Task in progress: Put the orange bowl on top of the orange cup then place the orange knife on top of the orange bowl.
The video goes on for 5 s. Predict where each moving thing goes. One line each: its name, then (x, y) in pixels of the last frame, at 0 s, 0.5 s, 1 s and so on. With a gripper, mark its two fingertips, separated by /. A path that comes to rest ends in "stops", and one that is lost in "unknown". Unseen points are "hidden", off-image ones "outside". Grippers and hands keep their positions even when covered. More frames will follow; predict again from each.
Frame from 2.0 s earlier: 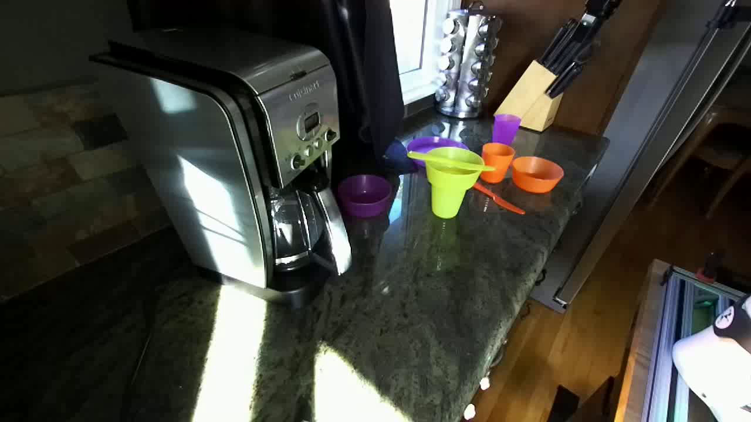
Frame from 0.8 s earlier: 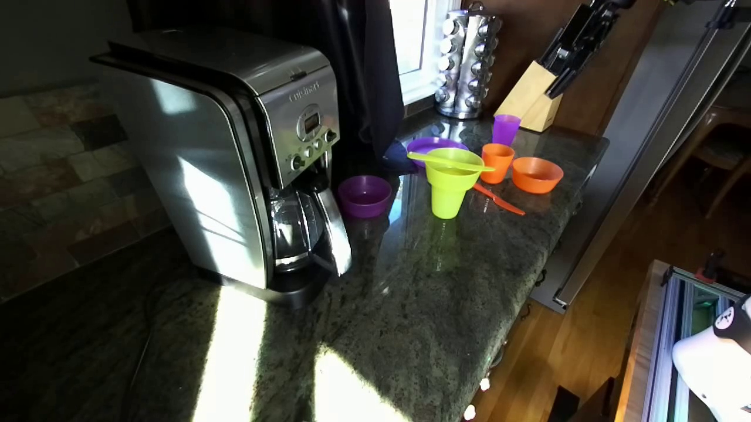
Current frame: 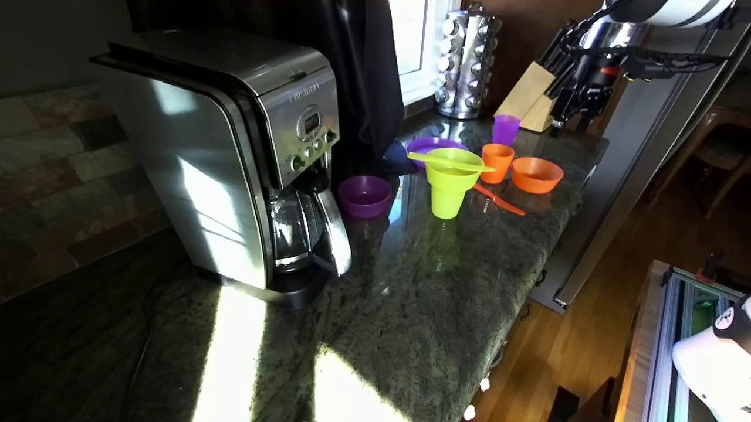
orange bowl: (537, 175) (537, 175) (537, 175) (534, 174) (521, 169) (529, 156) (539, 142) (547, 128) (514, 116) (500, 119) (494, 126)
gripper: (578, 133)/(555, 137) (574, 151)/(551, 156) (560, 157)/(537, 162) (543, 166)/(531, 169) (534, 166)/(533, 167) (548, 163)/(547, 163) (570, 142)/(570, 142) (551, 123)/(551, 124) (522, 115)/(521, 115) (509, 116)/(508, 116) (503, 125)/(503, 125)

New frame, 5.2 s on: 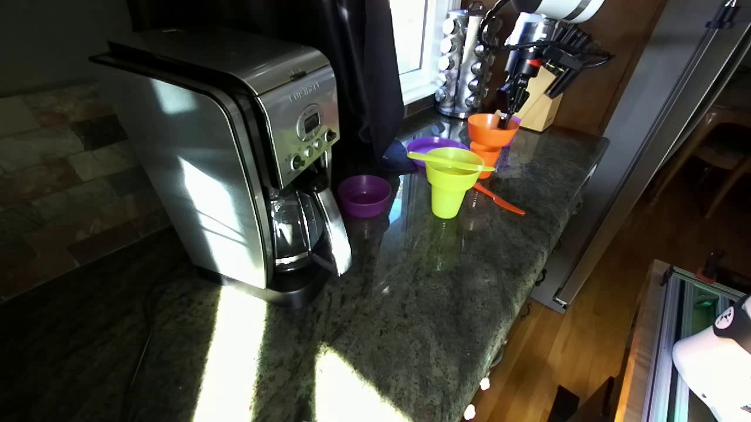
gripper: (504, 129)/(503, 129) (504, 130)/(504, 130) (504, 130)/(503, 130) (504, 132)/(504, 132) (505, 133)/(502, 133) (510, 129)/(498, 130) (526, 119)/(511, 118) (550, 122)/(540, 123) (550, 126)/(540, 129) (547, 123)/(535, 128) (535, 142)/(518, 150)

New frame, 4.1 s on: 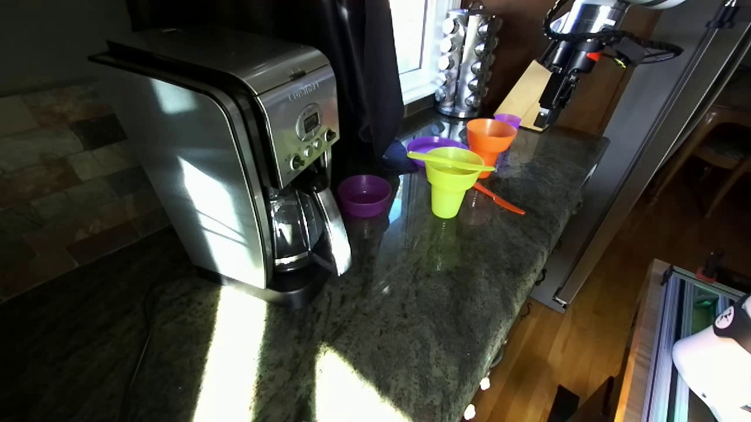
gripper: (550, 125)/(540, 128) (544, 123)/(531, 129) (536, 145)/(518, 153) (531, 154)/(510, 161) (522, 168)/(500, 174) (517, 177)/(495, 185) (517, 179)/(495, 186) (515, 182)/(493, 190) (508, 184)/(486, 191) (497, 193)/(487, 196) (493, 193)/(485, 196)

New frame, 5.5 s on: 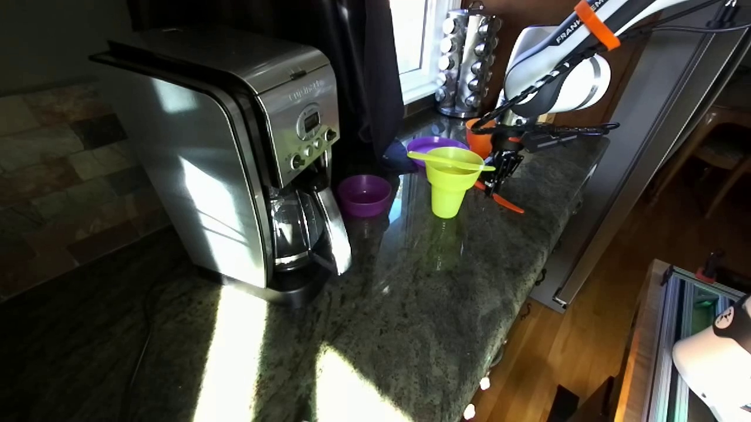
orange plastic knife: (496, 197) (501, 202) (505, 207) (520, 191) (536, 171) (541, 145) (533, 116) (513, 104) (501, 110) (502, 118) (502, 120)
gripper: (493, 193)/(488, 194) (493, 195)/(490, 196) (501, 202)/(498, 204) (523, 198)/(520, 200) (539, 175)/(536, 178) (539, 141)/(536, 143) (531, 110)/(529, 112) (513, 100)/(510, 102) (500, 107)/(498, 109) (500, 116)/(498, 118) (500, 121)/(498, 123)

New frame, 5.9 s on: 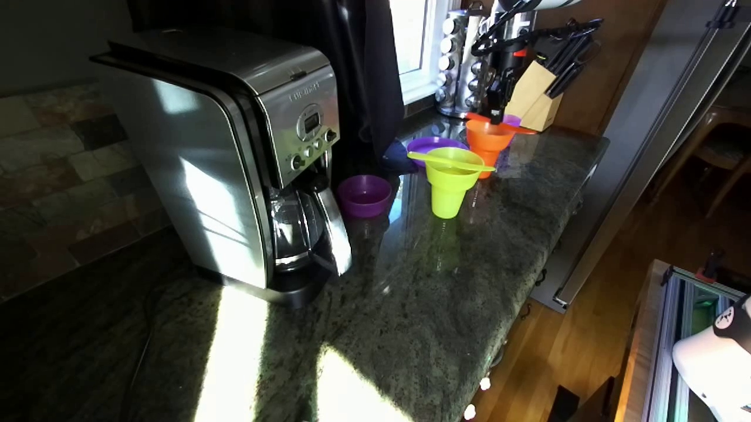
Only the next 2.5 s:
gripper: (498, 122)/(496, 124) (500, 122)/(494, 127) (503, 112)/(491, 122) (510, 105)/(497, 114) (518, 98)/(501, 107) (523, 94)/(501, 100)

